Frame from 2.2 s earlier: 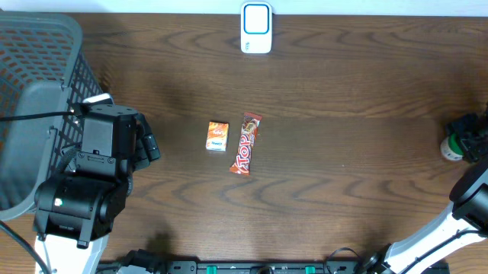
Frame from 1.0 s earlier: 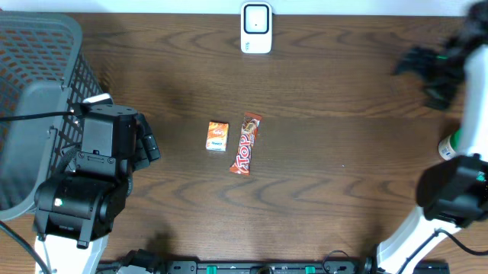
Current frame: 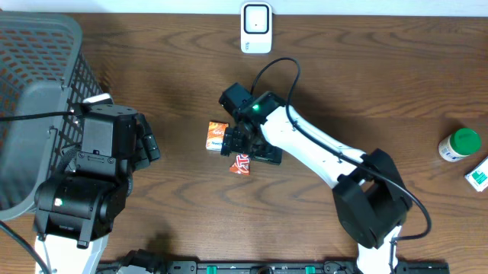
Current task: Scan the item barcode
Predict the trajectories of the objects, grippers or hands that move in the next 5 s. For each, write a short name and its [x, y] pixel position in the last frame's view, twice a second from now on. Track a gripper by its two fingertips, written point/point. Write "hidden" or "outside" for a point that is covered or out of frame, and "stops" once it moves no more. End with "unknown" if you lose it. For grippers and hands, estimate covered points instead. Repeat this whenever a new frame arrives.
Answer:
red candy bar: [246, 144] [247, 146] [245, 150] [234, 156] [226, 154] [220, 174] [220, 174] [220, 174] [220, 174] [224, 177] [274, 164]
small orange and white pack: [217, 136] [217, 136] [217, 136] [211, 137] [204, 139] stops
robot's right gripper: [230, 154]/[266, 161] [236, 168]/[261, 172] [240, 173]/[249, 174] [233, 178]/[240, 179] [233, 174]/[236, 174] [230, 188]/[234, 183] [220, 155]/[231, 148] [212, 152]/[220, 149] [209, 160]/[216, 156] [216, 164]/[216, 164] [270, 146]/[270, 146]

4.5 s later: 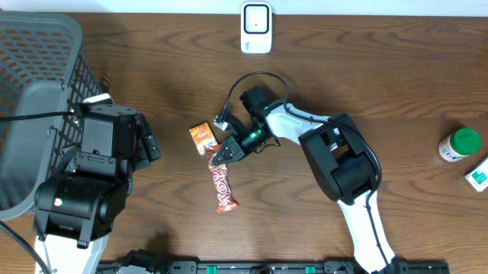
red candy bar: [220, 178] [271, 165] [298, 162] [287, 174] [279, 181] [278, 182] [276, 182] [274, 183] [272, 185] [270, 186] [268, 186]
robot's right gripper: [215, 163]/[215, 163] [264, 148]/[264, 148] [296, 146]/[298, 145] [286, 154]/[287, 154] [253, 175]/[272, 167] [243, 171]/[269, 162] [257, 153]/[283, 147] [272, 162]/[296, 159] [257, 169]/[279, 168] [259, 180]/[272, 180] [269, 186]/[269, 186]

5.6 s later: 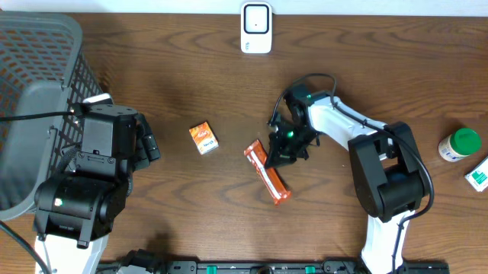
red candy bar: [268, 172] [261, 151] [262, 151] hidden hidden hidden hidden hidden hidden [469, 130] [463, 126]
robot's right gripper: [267, 168]/[267, 168] [262, 145]/[262, 145] [262, 144]/[262, 144] [285, 53]/[285, 53] [275, 10]/[275, 10] [248, 3]/[248, 3] [267, 13]/[267, 13] [360, 43]/[360, 43] [468, 84]/[468, 84] [466, 110]/outside [388, 34]/[428, 47]

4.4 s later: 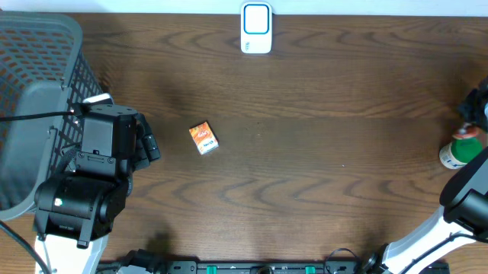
red candy bar: [470, 130] [464, 127] [459, 124] stops
small orange and white pack: [204, 138] [204, 138] [204, 138] [204, 138] [204, 138] [204, 138] [204, 139] [204, 141] [214, 148] [228, 156] [233, 155]
robot's right gripper: [476, 115]/outside [428, 40]/[466, 59] [262, 92]/[299, 96] [206, 106]/[239, 127] [191, 116]/[214, 144] [190, 124]/[212, 151] [197, 124]/[218, 152] [194, 128]/[213, 154] [199, 139]/[213, 155] [221, 154]/[243, 163] [229, 154]/[252, 162]

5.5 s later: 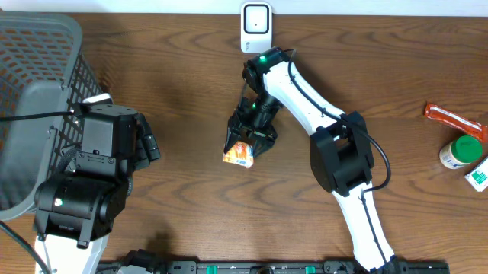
small orange and white pack: [239, 154] [230, 120] [240, 84] [248, 43] [236, 73] hidden hidden hidden hidden hidden hidden
robot's right gripper: [226, 153]/[248, 160] [219, 128]/[235, 129] [229, 82]/[252, 79] [237, 21]/[264, 18] [243, 31]/[277, 28] [219, 69]/[253, 77] [223, 72]/[252, 86] [222, 71]/[249, 84] [231, 69]/[244, 75] [251, 80]/[255, 82] [251, 123]/[266, 127]

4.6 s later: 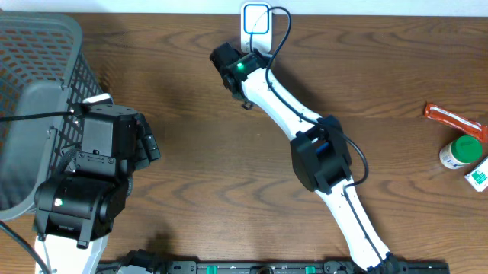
small orange and white pack: hidden hidden [262, 121] [262, 121] [262, 121] [261, 123] [258, 128] [252, 130] [252, 119] [251, 88] hidden
robot's right gripper: [258, 91]/[263, 93] [238, 126]/[266, 135] [228, 121]/[265, 117] [249, 127]/[272, 101] [252, 134]/[269, 109] [255, 131]/[269, 113] [251, 131]/[267, 119] [236, 137]/[256, 133] [242, 124]/[256, 124] [244, 68]/[260, 67] [248, 11]/[266, 10]

